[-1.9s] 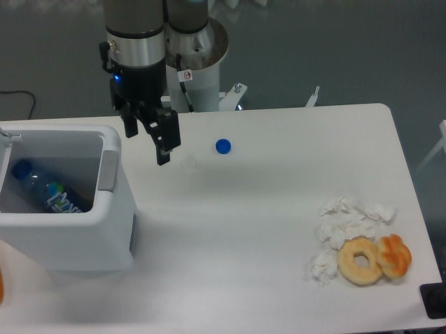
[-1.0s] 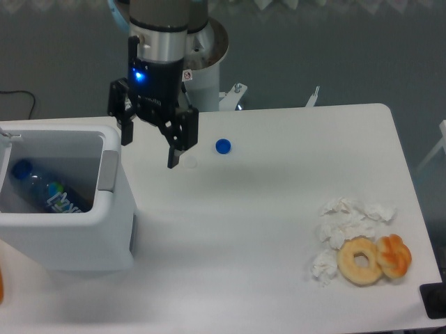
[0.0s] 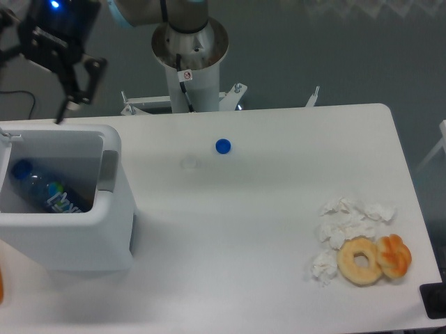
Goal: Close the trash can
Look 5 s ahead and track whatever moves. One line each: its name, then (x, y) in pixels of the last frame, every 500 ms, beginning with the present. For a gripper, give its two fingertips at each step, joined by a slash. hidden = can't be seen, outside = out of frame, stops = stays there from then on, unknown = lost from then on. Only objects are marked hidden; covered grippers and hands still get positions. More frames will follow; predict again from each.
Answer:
gripper: (58, 122)/outside outside outside outside outside outside outside outside outside outside outside

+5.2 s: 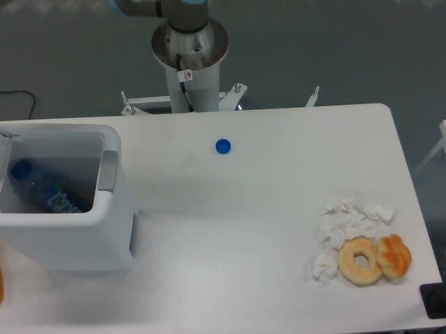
white trash can lid: hidden hidden (0, 138) (2, 147) (9, 153) (18, 157) (26, 161) (33, 164) (40, 168) (43, 170) (44, 171)
gripper: outside outside outside outside (1, 129)/outside (38, 141)/outside (57, 149)/(3, 116) (62, 156)/(9, 125) (72, 165)/(22, 134) (86, 171)/(38, 142) (92, 175)/(45, 147)

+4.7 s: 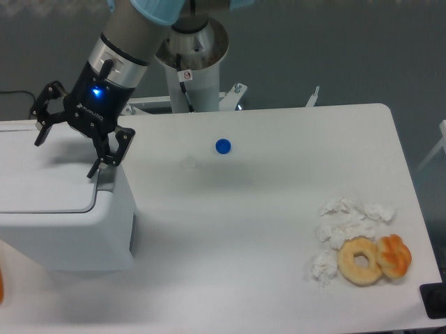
white trash can lid: (44, 171) (44, 171) (44, 171) (43, 171) (41, 169) (38, 167) (36, 166) hidden hidden hidden hidden
gripper: (88, 174)/(41, 145) (95, 177)/(47, 149) (95, 177)/(47, 149) (93, 177)/(46, 149) (94, 175)/(48, 146) (121, 176)/(73, 152) (143, 173)/(93, 154) (140, 174)/(90, 154) (63, 133)/(6, 97) outside outside

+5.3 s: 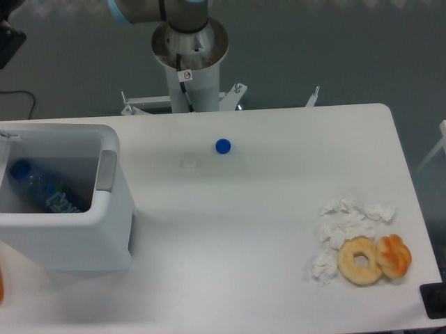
white trash can lid: hidden hidden hidden hidden hidden hidden hidden hidden (26, 161) (30, 163) (36, 166)
gripper: outside outside outside outside outside outside outside outside (20, 150)/outside (38, 158)/outside (63, 165)/(12, 132)

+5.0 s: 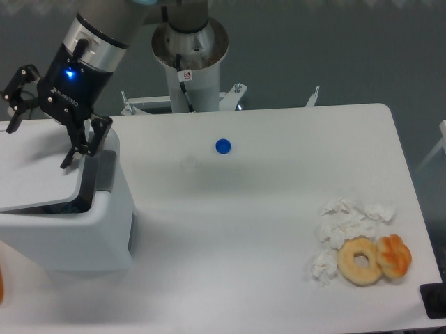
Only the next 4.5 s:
white trash can lid: (36, 166) (40, 169) (41, 170) stops
gripper: (63, 165)/(12, 132) (69, 168)/(20, 137) (73, 171)/(24, 140) (84, 175)/(38, 146) (86, 176)/(40, 146) (85, 176)/(39, 146) (86, 175)/(39, 145) (98, 169)/(50, 140) (180, 166)/(130, 142) (275, 162)/(228, 147)

